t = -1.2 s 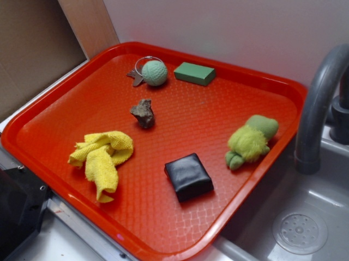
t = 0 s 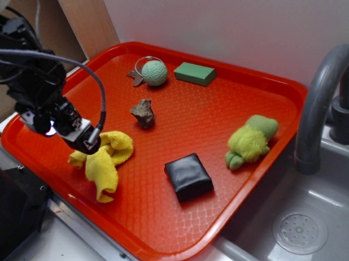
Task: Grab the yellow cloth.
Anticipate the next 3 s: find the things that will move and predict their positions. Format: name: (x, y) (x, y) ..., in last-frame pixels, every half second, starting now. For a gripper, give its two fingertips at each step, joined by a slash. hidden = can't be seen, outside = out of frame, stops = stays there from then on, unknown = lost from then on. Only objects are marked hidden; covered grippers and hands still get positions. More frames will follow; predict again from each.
yellow cloth: (103, 160) (103, 160) (103, 160) (127, 158) (144, 155) (116, 149) (74, 136)
robot's right gripper: (58, 126)/(90, 136) (62, 139)/(83, 144) (58, 135)/(84, 145) (90, 144)/(114, 159) (132, 151)/(152, 168) (94, 149)/(106, 157) (34, 86)/(42, 86)

